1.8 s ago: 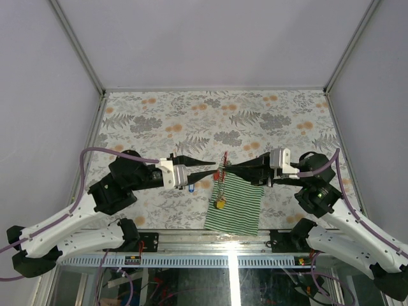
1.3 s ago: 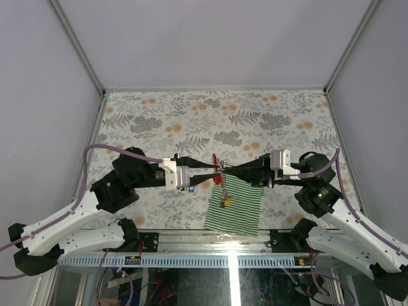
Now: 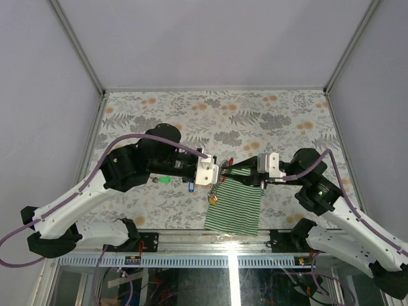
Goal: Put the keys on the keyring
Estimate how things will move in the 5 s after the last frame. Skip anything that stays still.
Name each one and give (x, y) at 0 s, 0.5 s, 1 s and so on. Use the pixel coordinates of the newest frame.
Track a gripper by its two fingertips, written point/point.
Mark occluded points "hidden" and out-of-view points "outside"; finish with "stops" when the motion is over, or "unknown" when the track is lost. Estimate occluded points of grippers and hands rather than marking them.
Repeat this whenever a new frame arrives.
robot's left gripper: (220, 171)/(220, 171) (218, 171)/(218, 171) (218, 170)/(218, 170) (217, 165)/(217, 168) (213, 161)/(214, 165) (216, 161)/(217, 166) (220, 164)/(221, 168) (222, 168)/(222, 168) (219, 170)/(219, 170) stops
robot's right gripper: (222, 174)/(222, 168) (219, 173)/(219, 167) (218, 170)/(218, 168) (219, 166)/(219, 166) (220, 162)/(220, 162) (221, 163)/(221, 163) (221, 166)/(221, 166) (223, 170)/(224, 165) (224, 174)/(225, 166) (221, 173)/(221, 166) (221, 170)/(221, 170)

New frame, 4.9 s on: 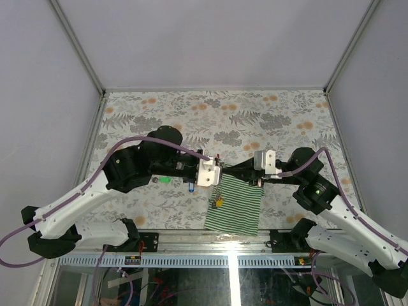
robot's left gripper: (219, 169)/(219, 171) (213, 171)/(214, 180) (219, 168)/(221, 179) (220, 172)/(221, 181) (223, 174)/(223, 176) (220, 175)/(220, 175) (222, 174)/(222, 174) (221, 171)/(221, 172) (219, 172)/(219, 173) stops

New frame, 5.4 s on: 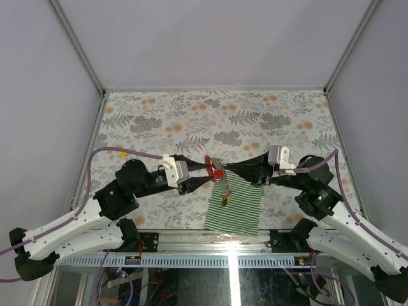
metal keyring holder with red handle and keys: (218, 175) (226, 181) (237, 186) (227, 187) (219, 186) (220, 187) (220, 187) (220, 187) (220, 187) (221, 185) (225, 178)
robot's left gripper: (213, 168)/(215, 177) (203, 161)/(210, 176) (189, 150)/(204, 159) (179, 160)/(196, 164) (176, 164)/(193, 166) (173, 165)/(188, 163) (175, 166)/(190, 164) (174, 167)/(190, 164) (174, 166)/(190, 163) (174, 167)/(190, 164) (181, 165)/(196, 163)
robot's right gripper: (225, 165)/(225, 165) (228, 167)/(228, 167) (239, 171)/(239, 171) (216, 167)/(216, 167) (207, 166)/(214, 160) (219, 180)/(228, 176) (227, 180)/(237, 176) (225, 182)/(236, 177) (226, 183)/(233, 179) (228, 184)/(234, 181) (230, 178)/(236, 176)

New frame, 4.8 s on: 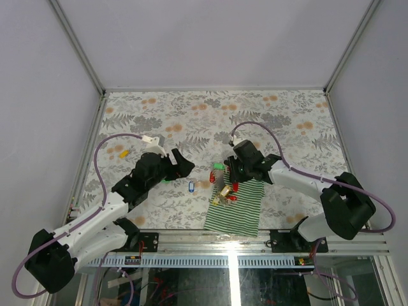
metal keyring holder with red handle and keys: (223, 182) (228, 170) (232, 168) (235, 164) (239, 165) (240, 163) (235, 153) (233, 150) (233, 149) (233, 148) (220, 150)
robot's left gripper: (178, 166)/(193, 164) (183, 162)/(197, 160) (184, 157)/(198, 156) (187, 152)/(200, 153) (186, 147)/(200, 149) (187, 147)/(200, 150) (196, 149)/(205, 153) (210, 150)/(221, 152) (224, 149)/(231, 150) (232, 151)/(232, 151) (215, 140)/(216, 141)
robot's right gripper: (231, 179)/(237, 178) (236, 171)/(241, 171) (242, 164)/(248, 164) (242, 162)/(248, 161) (246, 163)/(253, 161) (249, 162)/(255, 160) (242, 151)/(248, 149) (240, 149)/(246, 147) (239, 148)/(245, 146) (240, 148)/(246, 146) (260, 142)/(273, 138)

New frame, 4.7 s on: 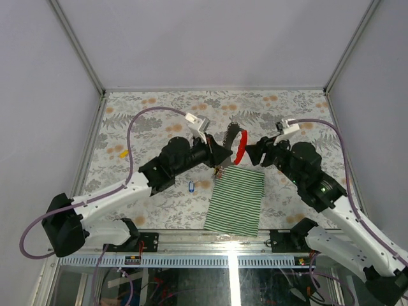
metal keyring holder with red handle and keys: (233, 147) (208, 152) hidden (209, 163) (209, 159) (210, 161) (211, 161) (212, 158) (213, 155) (212, 152) (211, 151)
robot's left gripper: (230, 149)/(231, 149) (206, 153)/(207, 153) (203, 162)/(203, 163) (202, 162)/(202, 163) (201, 155)/(201, 156) (203, 158)/(203, 159) (204, 162)/(203, 163) (213, 173)/(213, 174) (215, 158)/(215, 158) (216, 149)/(217, 148) (205, 152)/(207, 150)
robot's right gripper: (245, 147)/(257, 143) (262, 144)/(275, 140) (259, 153)/(268, 149) (244, 160)/(249, 154) (238, 165)/(241, 159) (228, 161)/(230, 157) (224, 163)/(228, 157) (254, 144)/(268, 139) (254, 145)/(268, 142) (252, 148)/(269, 144) (247, 153)/(266, 147)

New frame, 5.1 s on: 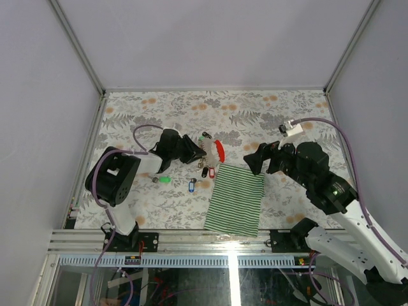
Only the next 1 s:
robot's left gripper: (201, 153)/(204, 150) (176, 141)/(191, 132) (130, 146)/(151, 138)
robot's right gripper: (245, 157)/(264, 149) (253, 161)/(272, 150) (281, 156)/(306, 150)

